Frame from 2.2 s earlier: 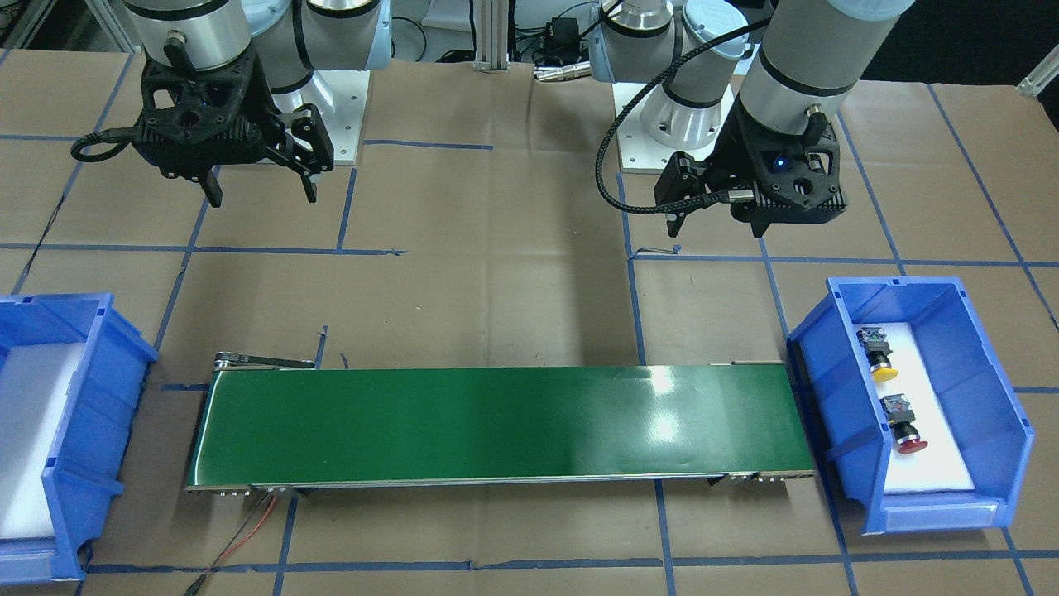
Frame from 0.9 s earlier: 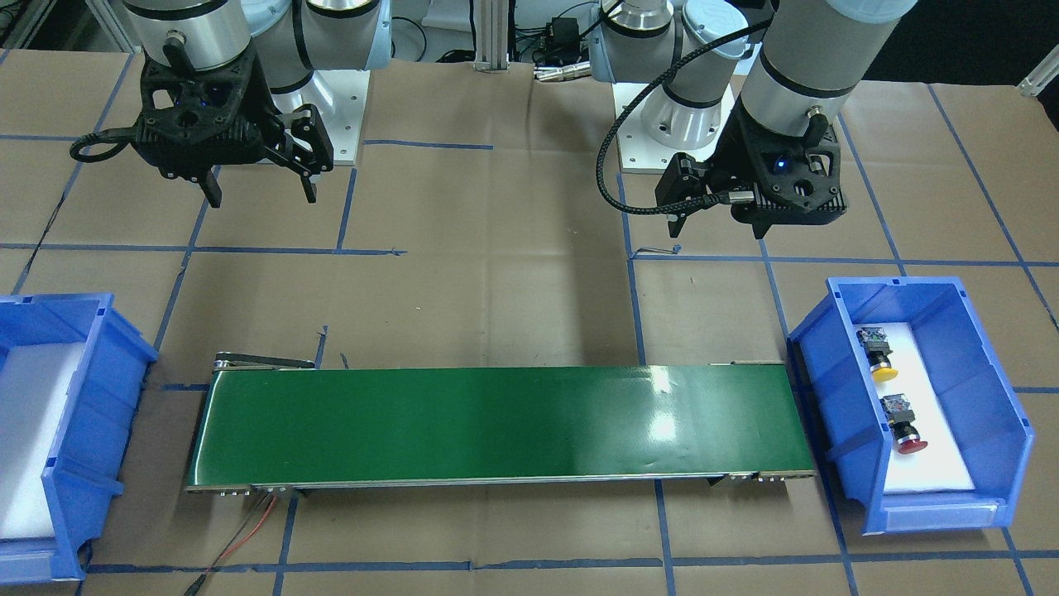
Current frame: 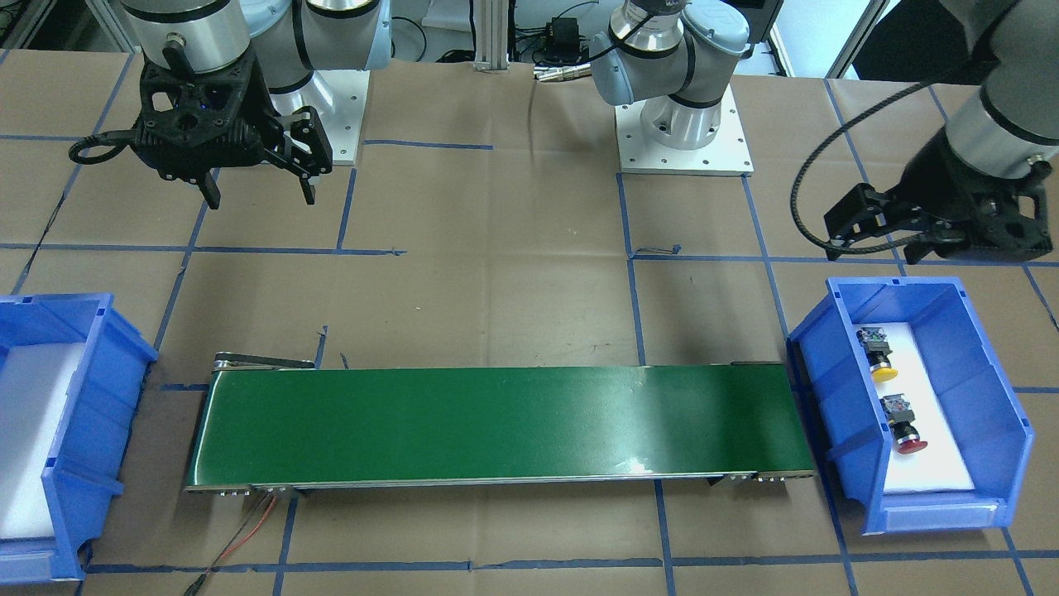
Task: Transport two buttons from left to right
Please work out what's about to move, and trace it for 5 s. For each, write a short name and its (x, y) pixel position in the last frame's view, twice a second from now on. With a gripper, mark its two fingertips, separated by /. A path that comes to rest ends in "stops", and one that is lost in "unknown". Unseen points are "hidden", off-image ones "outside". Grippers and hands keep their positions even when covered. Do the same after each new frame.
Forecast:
yellow push button: (877, 354) (877, 354) (877, 354) (877, 354) (877, 354) (877, 354) (880, 352) (883, 351) (889, 348) (904, 342) (919, 336)
robot's left gripper: (910, 259)/(838, 255) (992, 286)/(924, 282) (987, 310)/(922, 306) (960, 338)/(897, 336) (924, 352)/(865, 351) (910, 358)/(853, 357) (902, 364)/(847, 362) (902, 365)/(849, 364) (894, 360)/(870, 361) (903, 363)/(879, 363) (937, 341)/(912, 341)

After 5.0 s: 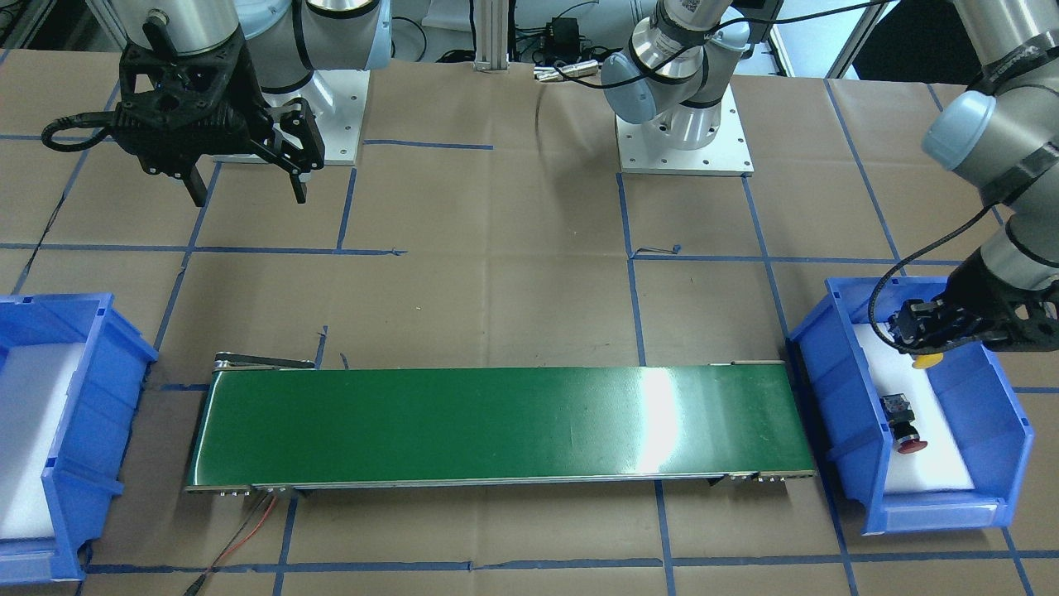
yellow push button: (920, 336) (868, 353) (815, 370) (766, 387) (736, 407) (711, 419) (695, 420) (679, 422) (662, 422) (645, 422) (628, 422)
robot's left gripper: (939, 340)/(914, 340) (953, 339)/(924, 337) (870, 360)/(838, 357) (773, 399)/(743, 394) (735, 426)/(707, 422) (736, 427)/(707, 423) (787, 411)/(715, 403) (847, 388)/(767, 380) (954, 409)/(876, 403) (1036, 415)/(962, 407) (1014, 409)/(945, 402)

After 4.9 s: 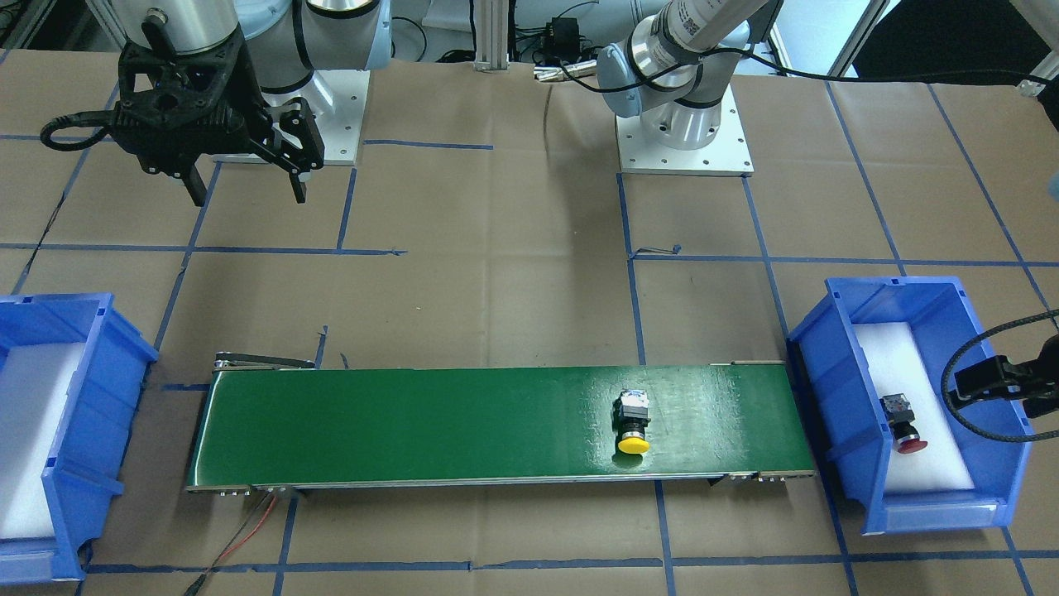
yellow push button: (632, 422) (616, 423) (599, 424) (583, 424) (568, 424) (552, 424) (536, 424) (519, 424) (502, 425) (485, 425) (468, 425)
red push button: (902, 424) (902, 424) (902, 424) (902, 424) (902, 424) (908, 420) (913, 416) (921, 404) (933, 378) (910, 367) (835, 380)
robot's left gripper: (1024, 409)/(954, 402) (987, 413)/(920, 408) (957, 419)/(895, 415) (931, 430)/(872, 426) (933, 437)/(874, 434) (927, 437)/(881, 435) (914, 442)/(892, 441) (938, 422)/(915, 421) (977, 375)/(952, 373) (903, 387)/(877, 386) (812, 390)/(786, 390)
robot's right gripper: (299, 199)/(207, 201) (299, 200)/(207, 202) (299, 200)/(207, 202) (298, 200)/(207, 202) (298, 200)/(206, 202) (299, 200)/(208, 202) (302, 200)/(211, 203) (303, 200)/(213, 203) (305, 201)/(216, 204) (312, 217)/(225, 221) (331, 284)/(249, 288)

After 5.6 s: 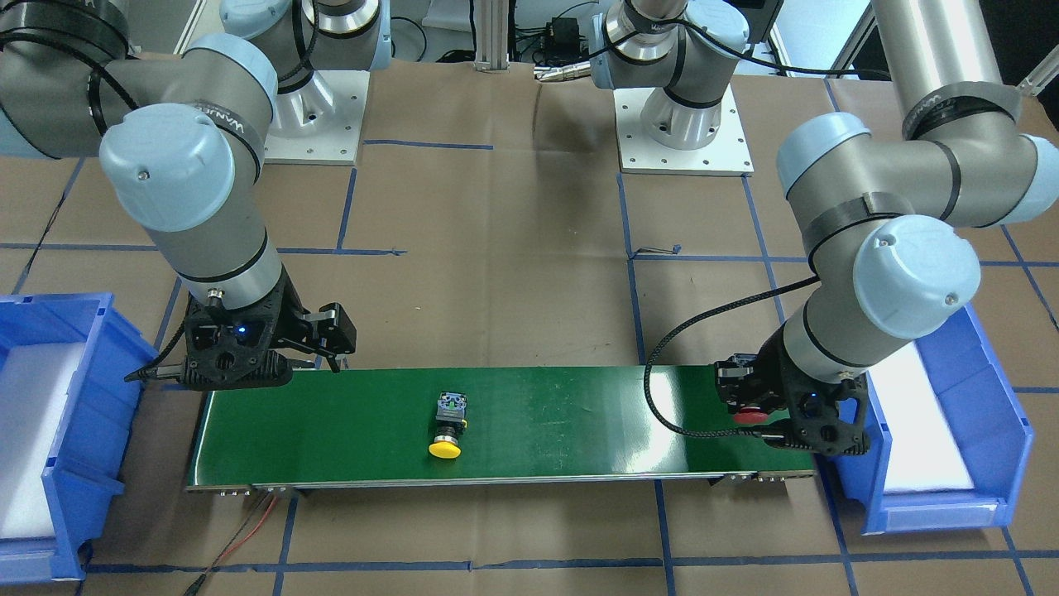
yellow push button: (448, 425) (431, 425) (414, 425) (396, 426) (378, 427) (360, 428) (343, 429) (326, 429) (297, 421) (260, 408) hidden
red push button: (746, 394) (737, 406) (728, 419) (714, 420) (699, 422) (683, 422) (666, 422) (651, 423) (634, 424) (615, 424) (600, 424)
robot's left gripper: (759, 407)/(734, 405) (749, 433)/(725, 429) (740, 435)/(716, 432) (749, 432)/(709, 429) (788, 399)/(717, 397) (779, 304)/(704, 305) (740, 254)/(665, 255) (746, 249)/(670, 248) stops
robot's right gripper: (333, 364)/(255, 369) (335, 375)/(259, 380) (343, 379)/(268, 384) (350, 387)/(277, 391) (359, 404)/(288, 406) (360, 423)/(289, 424) (366, 414)/(299, 413) (359, 420)/(297, 418) (332, 430)/(302, 429) (301, 415)/(270, 414) (118, 372)/(81, 373)

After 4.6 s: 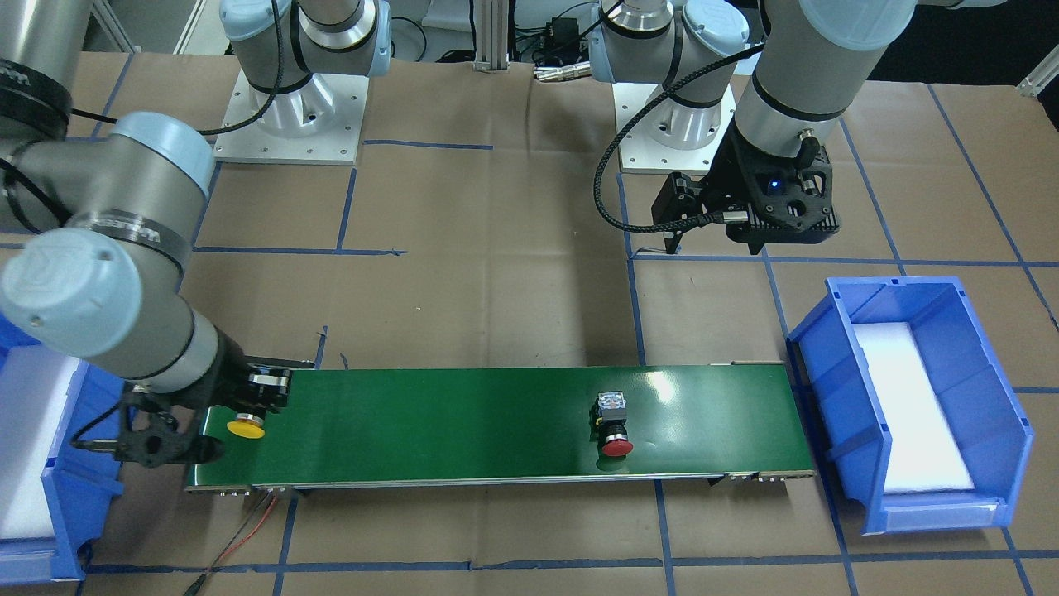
yellow push button: (253, 406) hidden hidden hidden (27, 385) (54, 379) stops
red push button: (612, 424) (597, 424) (583, 425) (565, 425) (547, 425) (530, 425) (511, 426) (491, 427) (474, 427) (458, 427) (442, 427)
robot's right gripper: (283, 408)/(251, 407) (77, 365)/(39, 366) outside (10, 382)/outside (54, 383)/(25, 390) (73, 375)/(45, 383) (76, 373)/(29, 385) (21, 369)/outside outside (121, 349)/(31, 348) (236, 341)/(147, 337)

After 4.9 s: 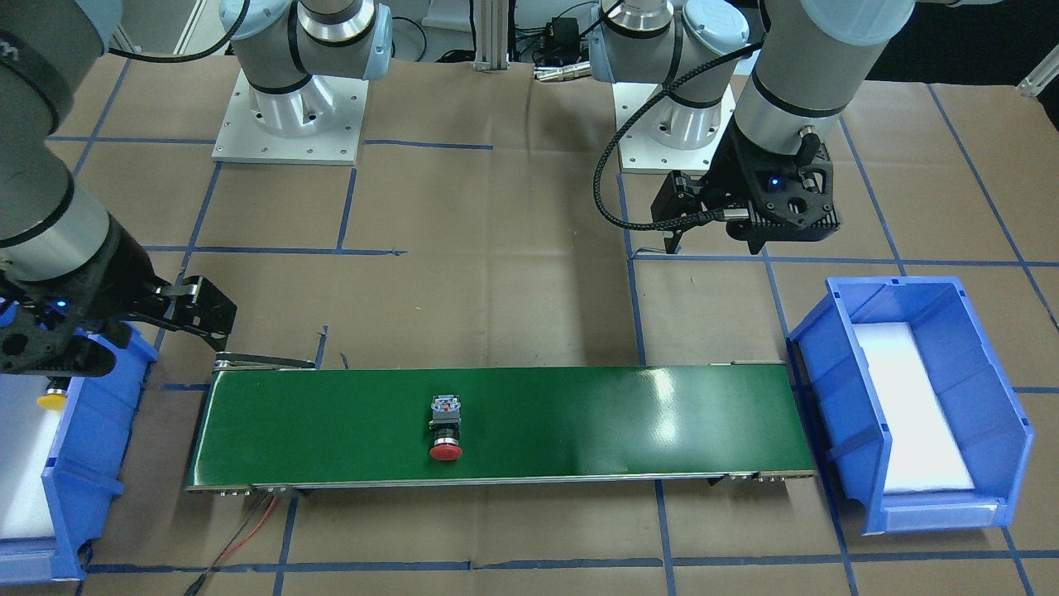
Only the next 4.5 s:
red push button: (445, 427) (433, 428) (418, 429) (396, 430) (375, 430) (357, 430) (343, 430) (320, 426) (222, 392) (136, 361)
robot's right gripper: (212, 343)/(123, 340) (283, 339)/(196, 334) (308, 348)/(224, 344) (322, 366)/(243, 363) (338, 393)/(265, 387) (353, 422)/(284, 414) (362, 432)/(297, 424) (355, 429)/(307, 424) (309, 415)/(278, 413) (146, 356)/(111, 354)

